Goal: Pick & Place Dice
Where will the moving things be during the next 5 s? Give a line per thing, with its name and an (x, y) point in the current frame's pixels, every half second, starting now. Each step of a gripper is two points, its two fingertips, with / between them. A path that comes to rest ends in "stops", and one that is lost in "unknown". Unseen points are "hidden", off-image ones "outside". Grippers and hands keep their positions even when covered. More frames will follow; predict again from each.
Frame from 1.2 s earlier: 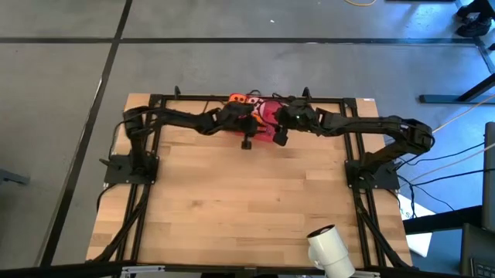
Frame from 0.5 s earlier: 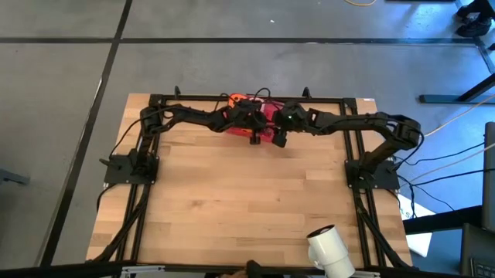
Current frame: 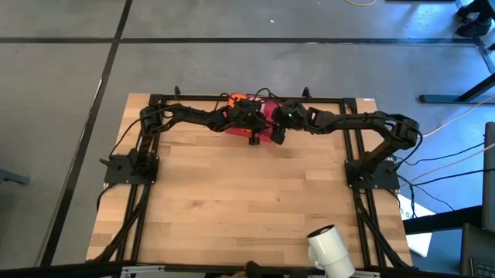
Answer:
robot's left gripper: (271, 124)/(271, 127) (273, 122)/(273, 126) (269, 120)/(269, 124) (246, 120)/(246, 121) (210, 125)/(210, 125) (192, 131)/(192, 131) (191, 136)/(191, 136) (192, 138)/(192, 138) (195, 139)/(195, 139) stops
robot's right gripper: (269, 123)/(272, 115) (270, 122)/(274, 114) (272, 123)/(275, 116) (276, 130)/(278, 123) (290, 136)/(290, 134) (305, 140)/(305, 140) (306, 146)/(306, 146) stops

